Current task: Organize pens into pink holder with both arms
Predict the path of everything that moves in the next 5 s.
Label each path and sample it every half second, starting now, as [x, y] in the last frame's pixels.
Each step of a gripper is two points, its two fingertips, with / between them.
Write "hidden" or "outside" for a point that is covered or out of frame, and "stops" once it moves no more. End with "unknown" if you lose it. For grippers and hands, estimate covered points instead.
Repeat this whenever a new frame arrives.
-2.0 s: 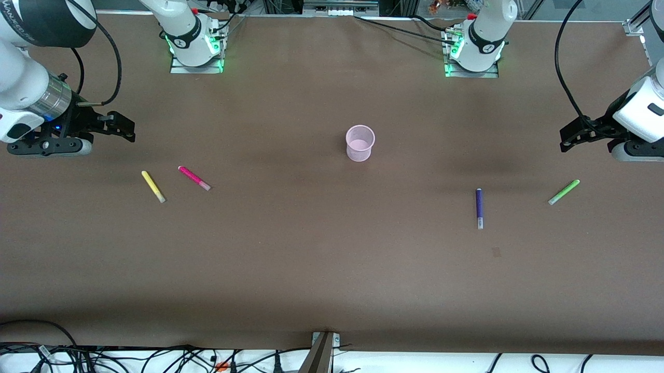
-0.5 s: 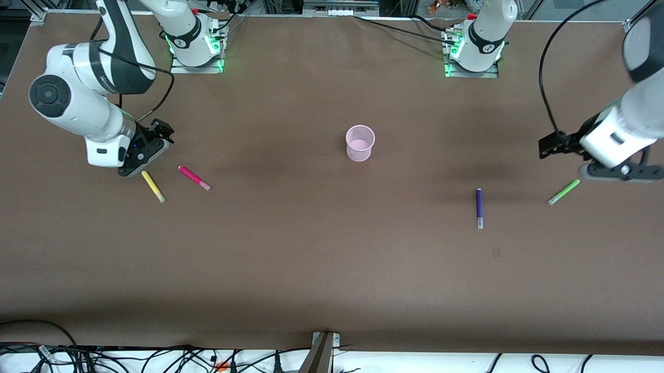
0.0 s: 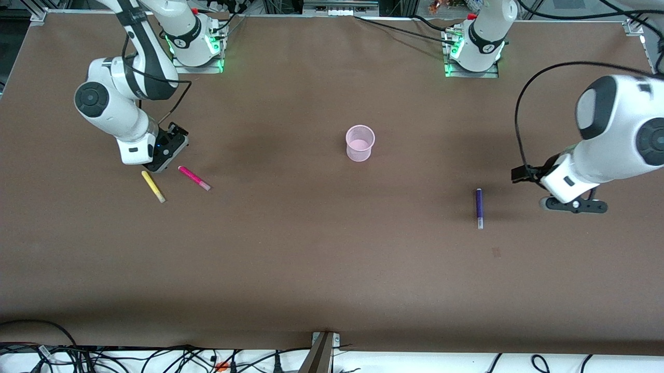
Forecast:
pink pen: [194, 178] [194, 178] [194, 178] [194, 178] [194, 178] [198, 178] [201, 179] [202, 175] [198, 168] [201, 165] [205, 162]
purple pen: [479, 208] [479, 208] [479, 208] [479, 208] [475, 203] [452, 180] [420, 150] [382, 130] [366, 133] [357, 136] [356, 140]
robot's left gripper: [516, 178]/[550, 181] [484, 191]/[513, 194] [467, 201]/[493, 203] [469, 202]/[486, 205] [474, 200]/[479, 200] [447, 172]/[452, 172] [418, 145]/[423, 143] [376, 125]/[380, 122] [360, 129]/[364, 125] [350, 132]/[353, 128] [347, 136]/[357, 123]
robot's right gripper: [164, 166]/[184, 145] [173, 177]/[191, 157] [173, 175]/[187, 159] [174, 175]/[187, 160] [178, 175]/[187, 164] [184, 175]/[187, 171] [184, 175]/[187, 171] [184, 172]/[187, 168] [178, 164]/[181, 159] [180, 162]/[183, 157] [181, 160]/[184, 155]

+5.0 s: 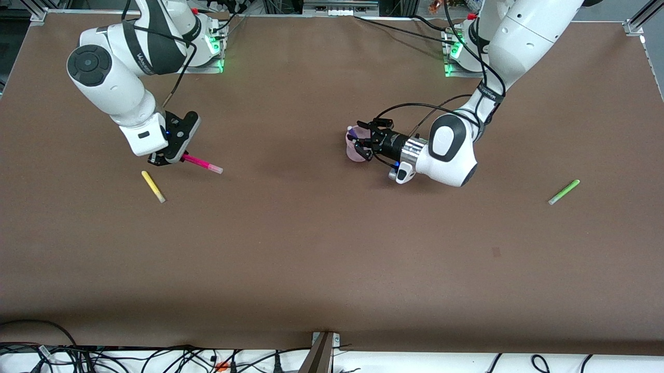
pink pen: [202, 164] [229, 145] [282, 120] [316, 117] [335, 120] [347, 128] [350, 127] [351, 130] [352, 132] [353, 134] [353, 137]
robot's left gripper: [348, 135]/[356, 124] [374, 149]/[392, 129] [451, 164]/[472, 148] [491, 165]/[518, 158] [529, 166]/[559, 164] [535, 159]/[567, 158] [553, 165]/[587, 163] [568, 163]/[604, 161] [569, 157]/[607, 156] [558, 153]/[597, 153] [554, 143]/[594, 144]
robot's right gripper: [180, 160]/[183, 155] [203, 140]/[206, 134] [254, 113]/[257, 108] [297, 113]/[298, 109] [318, 111]/[318, 107] [330, 125]/[330, 121] [334, 121]/[334, 117] [333, 127]/[333, 123] stops

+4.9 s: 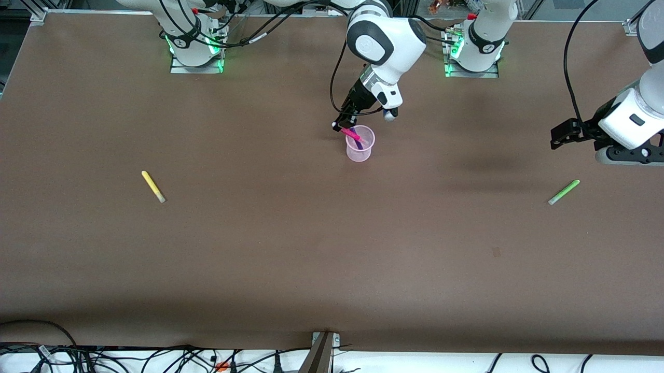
robot's right gripper: [336, 130]/[336, 126] [333, 131]/[335, 120] [292, 122]/[299, 108] [166, 124]/[187, 106] [96, 144]/[125, 131] [107, 143]/[137, 138] [103, 138]/[141, 136] [92, 138]/[130, 137] [88, 140]/[125, 141] stops

